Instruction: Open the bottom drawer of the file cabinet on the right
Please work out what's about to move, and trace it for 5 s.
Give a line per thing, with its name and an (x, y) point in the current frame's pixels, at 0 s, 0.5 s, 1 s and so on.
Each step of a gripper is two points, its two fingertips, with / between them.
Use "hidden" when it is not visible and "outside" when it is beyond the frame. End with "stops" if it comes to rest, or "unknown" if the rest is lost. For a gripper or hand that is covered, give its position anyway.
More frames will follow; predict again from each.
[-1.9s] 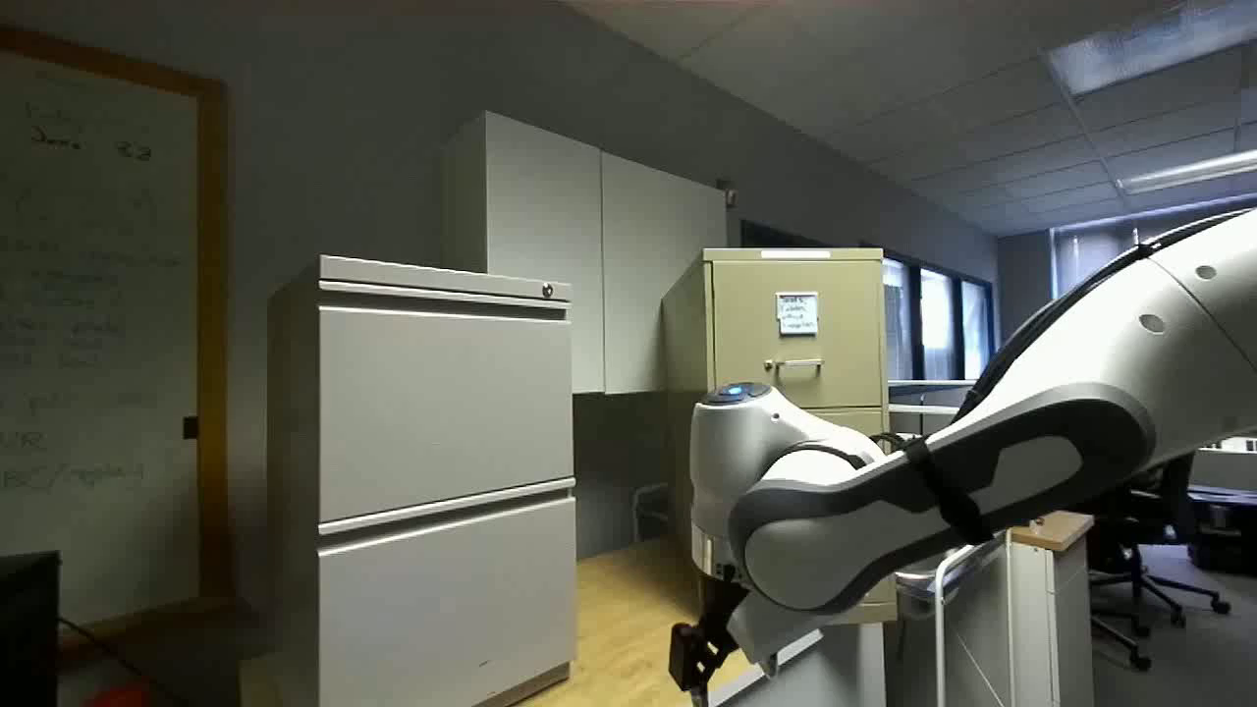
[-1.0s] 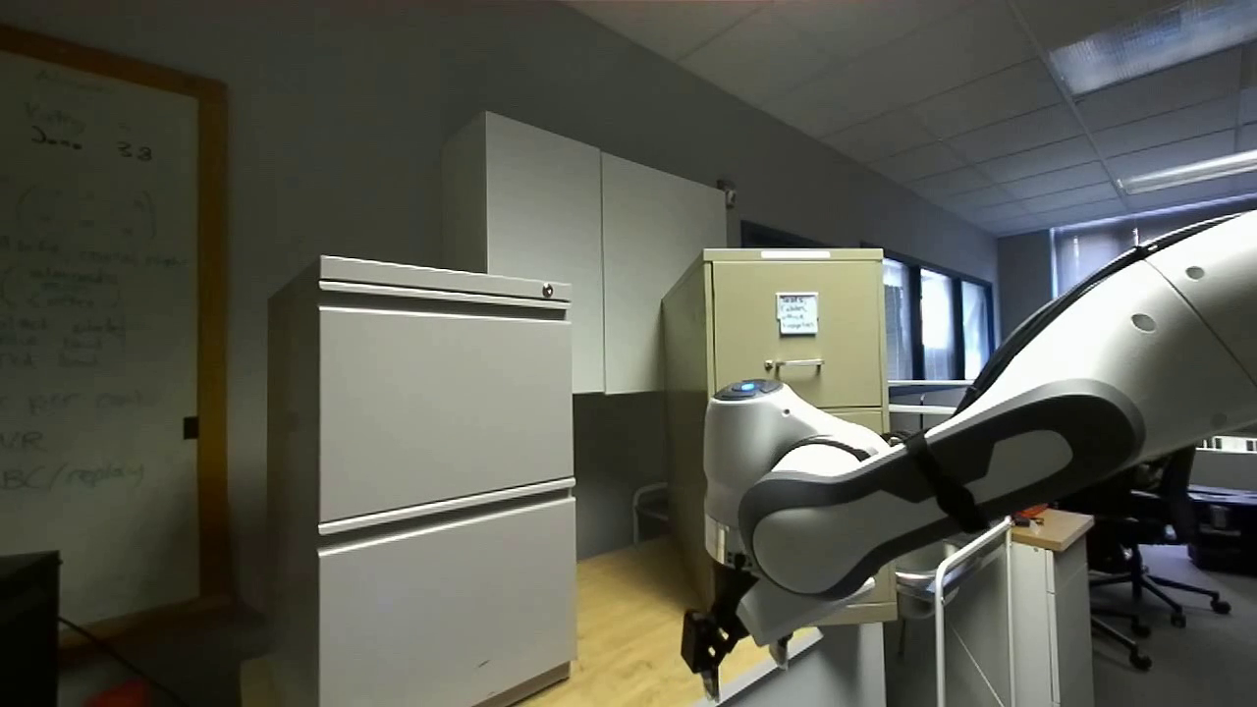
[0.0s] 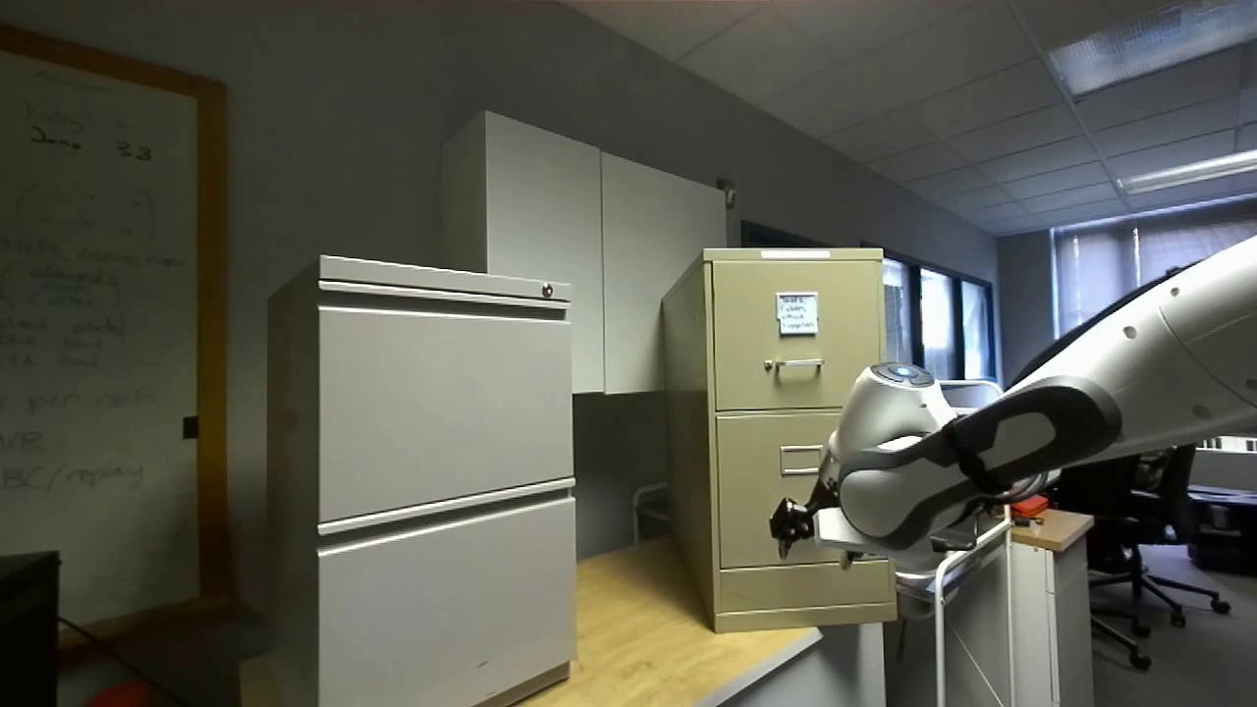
gripper: (843, 561)/(786, 553) (869, 539)/(818, 515) (865, 524)/(822, 493) (877, 529)/(837, 496) (864, 517)/(828, 486) (839, 502)/(806, 476) (827, 525)/(793, 501) (825, 550)/(790, 526) (817, 548)/(791, 530) (800, 538)/(795, 534) (801, 536)/(801, 536)

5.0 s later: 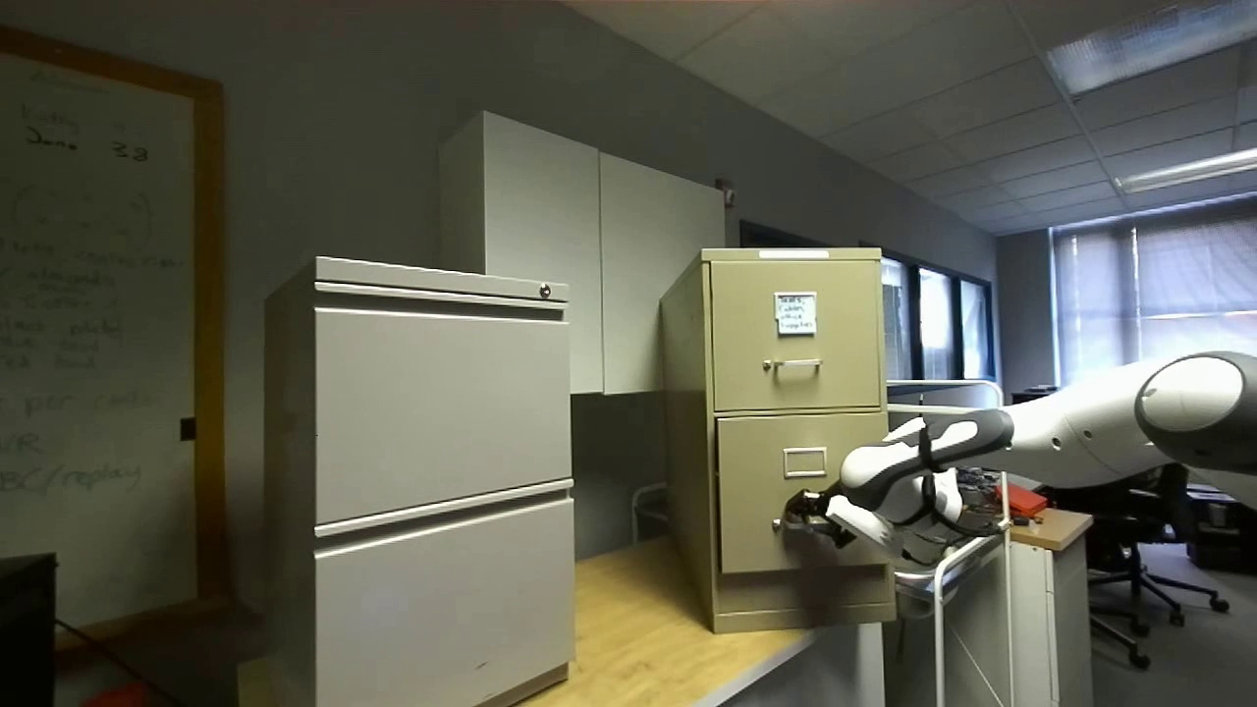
olive green file drawer: (805, 493) (812, 498) (818, 502) (825, 509) (829, 513) (833, 517) (838, 522) stops
gripper: (801, 536)/(801, 536) (810, 544)/(810, 544) (820, 552)/(820, 552) (831, 561)/(831, 561) (838, 566)/(838, 566) (840, 567)/(840, 567) (851, 573)/(851, 573) (851, 580)/(851, 580) stops

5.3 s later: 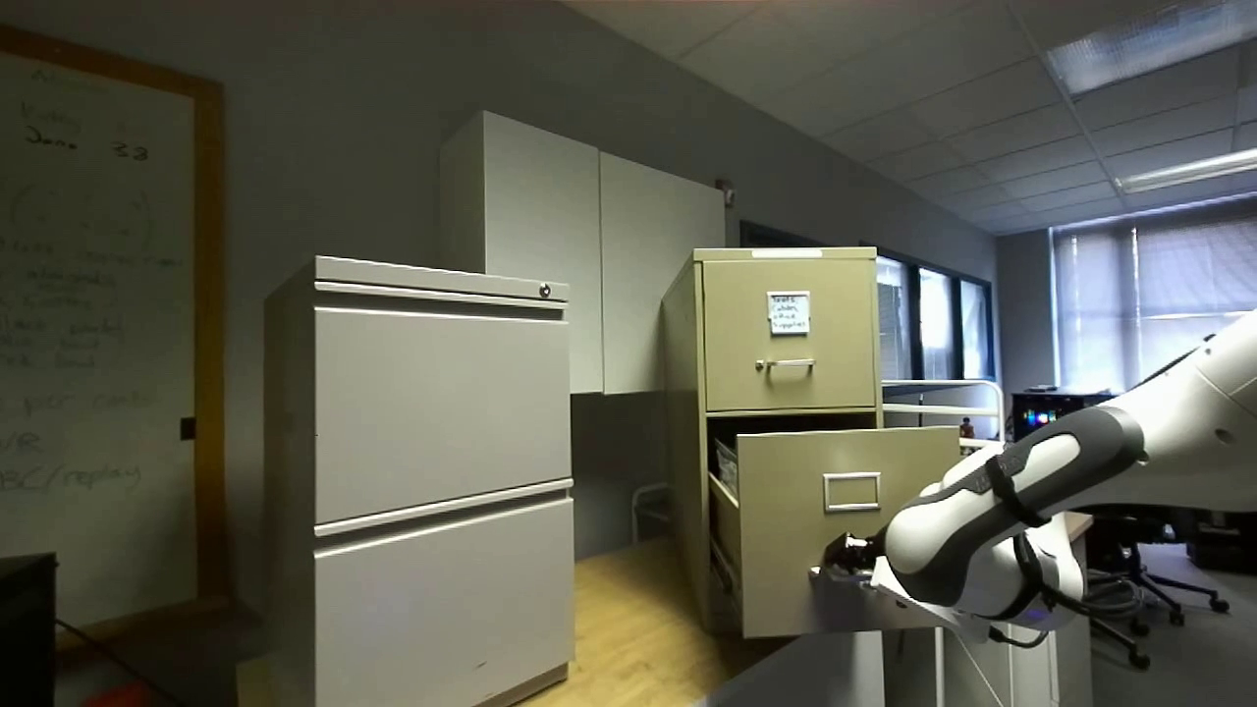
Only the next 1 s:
gripper: (851, 586)/(851, 586) (853, 590)/(845, 586) (881, 610)/(839, 592)

